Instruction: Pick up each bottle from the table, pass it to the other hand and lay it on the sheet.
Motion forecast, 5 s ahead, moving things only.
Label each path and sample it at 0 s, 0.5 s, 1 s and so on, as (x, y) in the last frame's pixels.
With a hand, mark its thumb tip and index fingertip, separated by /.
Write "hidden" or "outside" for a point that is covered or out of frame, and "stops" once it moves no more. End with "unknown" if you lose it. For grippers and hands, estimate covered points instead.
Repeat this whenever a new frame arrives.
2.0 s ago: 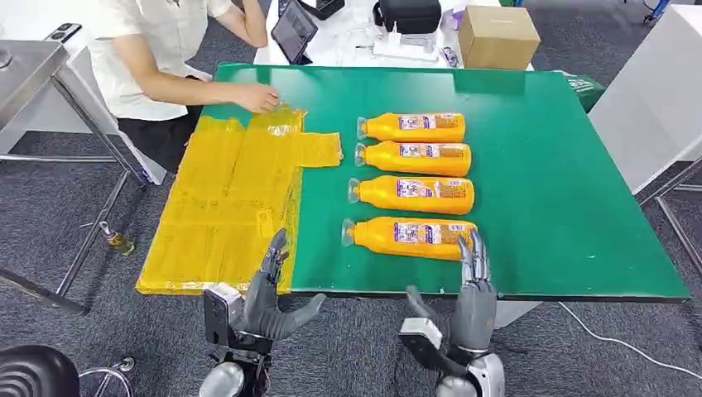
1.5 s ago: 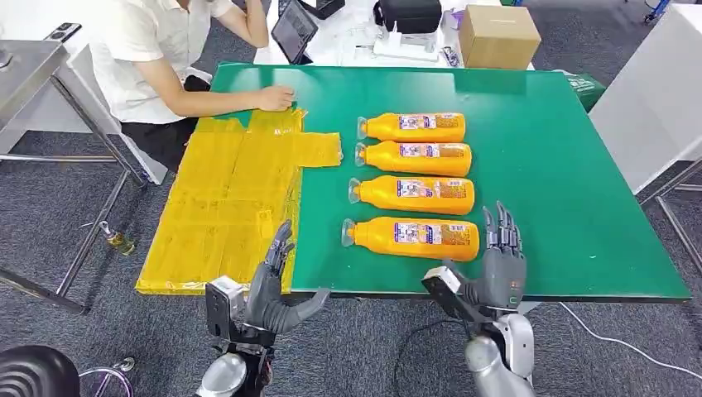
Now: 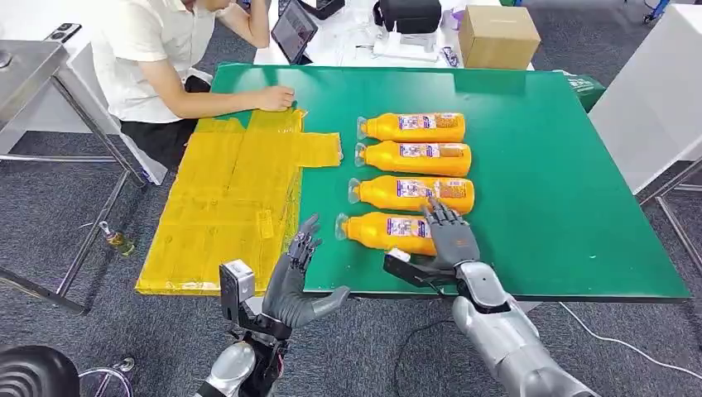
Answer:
orange detergent bottle: (406, 234) (388, 229) (371, 223) (353, 220) (338, 224) (302, 250) (302, 243) (285, 241) (277, 241) (274, 236) (289, 224)
left robot hand: (348, 290)/(317, 215) (341, 283)/(310, 220) (334, 276)/(302, 226) (330, 271)/(298, 229) (338, 273)/(306, 224) (341, 272)/(314, 222) (347, 265)/(321, 214) (335, 253)/(307, 223) (326, 250)/(298, 221) (316, 247)/(288, 217) (292, 244)/(270, 205)
right robot hand: (411, 257)/(424, 205) (398, 257)/(410, 207) (385, 258)/(396, 210) (373, 260)/(381, 213) (360, 267)/(366, 217) (332, 291)/(327, 240) (333, 292)/(329, 232) (316, 313)/(310, 224) (311, 317)/(319, 232) (322, 311)/(346, 234) (377, 255)/(454, 196)

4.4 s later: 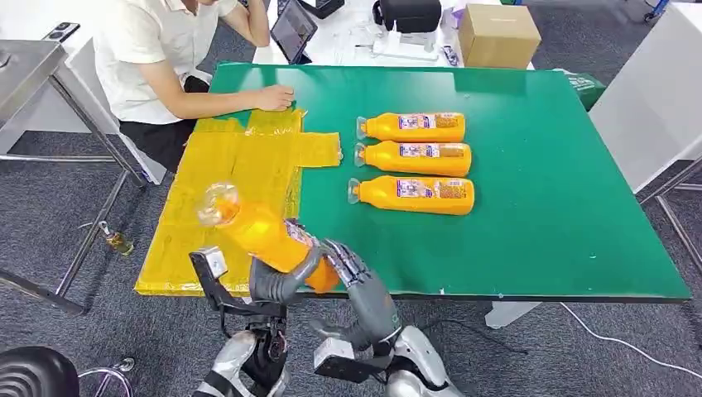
orange detergent bottle: (271, 238) (286, 226) (265, 214) (256, 217) (261, 223) (260, 225) (260, 226) (260, 226) (254, 111) stops
orange detergent bottle: (415, 194) (415, 194) (415, 194) (415, 194) (417, 205) (421, 222) (424, 240) (423, 236) (422, 238) (420, 235) (420, 228)
left robot hand: (320, 248)/(292, 219) (297, 245)/(274, 208) (268, 234)/(251, 192) (260, 240)/(253, 192) (274, 247)/(265, 193) (293, 245)/(271, 187) (311, 243)/(278, 180) (326, 281)/(291, 208) (352, 296)/(320, 216) (363, 292)/(332, 208) (366, 292)/(338, 206)
right robot hand: (310, 322)/(325, 241) (366, 266)/(433, 204) (392, 243)/(479, 191) (389, 248)/(470, 198) (387, 257)/(461, 208) (387, 267)/(457, 217) (388, 276)/(453, 227) (454, 282)/(475, 227) (465, 267)/(486, 211) (450, 263)/(466, 206) (444, 252)/(458, 208)
human hand (person's right) on the left: (287, 93)/(294, 101) (287, 92)/(294, 100) (287, 91)/(293, 99) (286, 91)/(292, 99) (304, 120)/(310, 131) (335, 169)/(340, 184) (365, 217)/(370, 238) (281, 205)/(273, 224) (280, 102)/(271, 120) (247, 148)/(250, 157) (250, 150)/(253, 159)

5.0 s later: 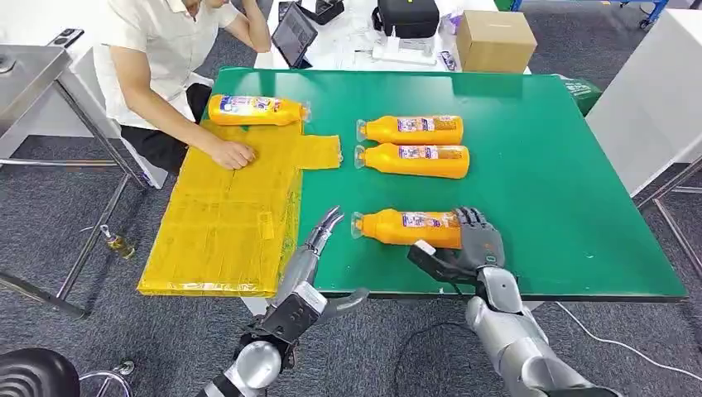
orange detergent bottle: (420, 228) (422, 222) (397, 208) (355, 222) (329, 234) (310, 237) (299, 229) (295, 227) (286, 222) (269, 208) (225, 211)
left robot hand: (366, 292)/(338, 206) (367, 290)/(341, 203) (344, 284)/(311, 235) (340, 268)/(302, 222) (338, 260)/(296, 210) (335, 250)/(298, 200) (325, 234)/(310, 202) (320, 233)/(301, 201) (310, 238)/(279, 199) (281, 234)/(254, 186) (252, 232)/(244, 189)
right robot hand: (444, 252)/(458, 208) (446, 248)/(461, 206) (410, 253)/(426, 213) (377, 263)/(389, 218) (357, 273)/(364, 225) (341, 281)/(344, 227) (328, 284)/(336, 225) (338, 290)/(362, 220) (424, 257)/(479, 196) (493, 241)/(564, 186) (484, 237)/(548, 184)

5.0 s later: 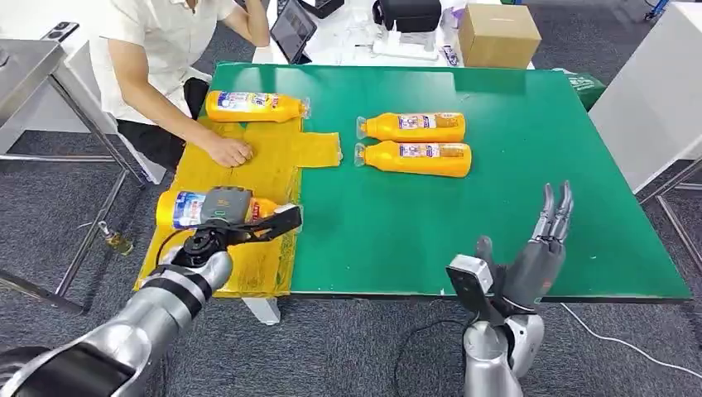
orange detergent bottle: (225, 211) (239, 228) (239, 230) (239, 230) (239, 230) (243, 170) (251, 140) stops
orange detergent bottle: (416, 158) (416, 158) (416, 168) (419, 212) (422, 231) (421, 232) (419, 230) (417, 226) (408, 215) (371, 207) (317, 222)
left robot hand: (252, 232)/(244, 189) (261, 252)/(267, 194) (286, 251)/(283, 188) (301, 252)/(286, 184) (312, 256)/(281, 175) (324, 258)/(288, 168) (333, 262)/(297, 168) (335, 262)/(300, 167) (326, 254)/(291, 184) (326, 258)/(296, 210) (334, 250)/(301, 204)
right robot hand: (484, 237)/(548, 184) (453, 241)/(506, 188) (442, 245)/(492, 191) (432, 253)/(479, 196) (461, 261)/(497, 206) (459, 258)/(483, 203) (450, 255)/(465, 199) (445, 251)/(460, 204) (432, 251)/(449, 211) (394, 254)/(409, 211) (350, 265)/(361, 218)
human hand (person's right) on the left: (249, 148)/(252, 157) (268, 132)/(270, 140) (361, 137)/(365, 158) (360, 191)/(356, 211) (327, 194)/(324, 217) (287, 164)/(284, 182) (273, 136)/(268, 153) (247, 160)/(245, 173) (235, 174)/(236, 185) stops

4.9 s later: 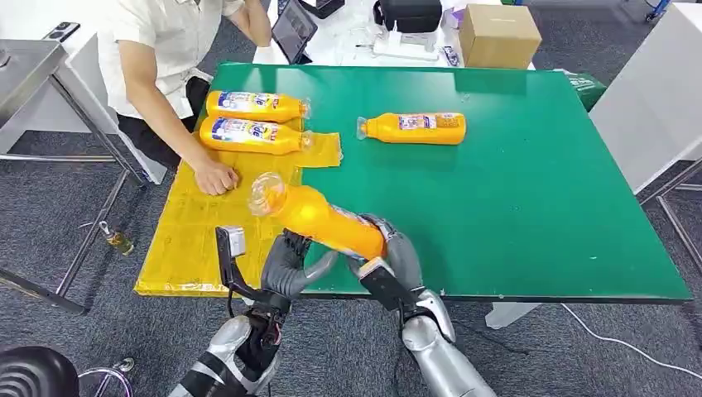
orange detergent bottle: (320, 220) (306, 226) (293, 222) (280, 216) (267, 210) (252, 205) (256, 217) (259, 227) stops
orange detergent bottle: (414, 128) (414, 128) (414, 128) (414, 128) (414, 128) (414, 128) (414, 130) (414, 134) (414, 173) (415, 231) (414, 232)
left robot hand: (336, 253)/(302, 208) (328, 239)/(297, 186) (315, 235)/(282, 183) (300, 233)/(265, 184) (285, 232)/(247, 185) (267, 228)/(263, 178) (271, 239)/(270, 188) (276, 248)/(279, 193) (289, 248)/(289, 186) (320, 251)/(292, 180) (303, 232)/(247, 155)
right robot hand: (353, 263)/(365, 216) (336, 274)/(346, 224) (350, 271)/(366, 220) (372, 265)/(396, 213) (394, 258)/(426, 205) (415, 249)/(449, 200) (404, 248)/(435, 200) (395, 248)/(424, 202) (391, 254)/(419, 207) (382, 269)/(416, 215) (398, 267)/(430, 208)
human hand (person's right) on the left: (236, 173)/(236, 184) (236, 173)/(236, 184) (262, 155)/(264, 166) (295, 132)/(299, 142) (328, 110)/(334, 119) (370, 116)/(374, 128) (373, 120)/(373, 134) (376, 127)/(372, 143) (371, 163)/(369, 179) (364, 213)/(365, 234) (299, 205)/(292, 234)
human hand (person's left) on the right: outside outside outside outside outside outside outside (249, 8)/(254, 3) (255, 13)/(261, 4) (263, 19)/(271, 5) (250, 10)/(256, 3)

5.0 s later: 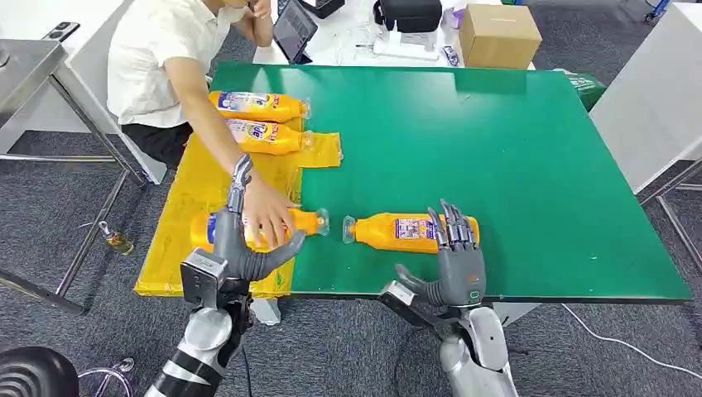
orange detergent bottle: (258, 229) (244, 169) (242, 161) stops
orange detergent bottle: (414, 232) (414, 232) (414, 232) (414, 232) (410, 223) (406, 212) (364, 216) (329, 222) (319, 228) (323, 230) (330, 231)
left robot hand: (303, 232)/(247, 155) (302, 232)/(244, 153) (308, 231)/(252, 156) (316, 231)/(262, 160) (320, 230)/(269, 160) (325, 229)/(275, 159) (337, 253)/(304, 201) (338, 250)/(306, 209) (335, 239)/(307, 196) (338, 237)/(321, 192) (349, 241)/(336, 197)
right robot hand: (398, 267)/(430, 208) (420, 264)/(440, 207) (424, 260)/(441, 205) (424, 256)/(442, 201) (425, 249)/(441, 202) (426, 241)/(439, 203) (388, 254)/(399, 211) (354, 268)/(364, 221) (338, 277)/(349, 229) (335, 281)/(350, 230) (331, 285)/(356, 218)
human hand (person's right) on the left: (299, 205)/(292, 234) (280, 162)/(279, 185) (242, 175)/(238, 195) (201, 197)/(192, 214) (194, 203)/(184, 219) stops
human hand (person's left) on the right: (250, 10)/(256, 3) outside outside (228, 8)/(226, 1) (225, 7)/(222, 2) (222, 7)/(217, 2) outside outside outside outside outside

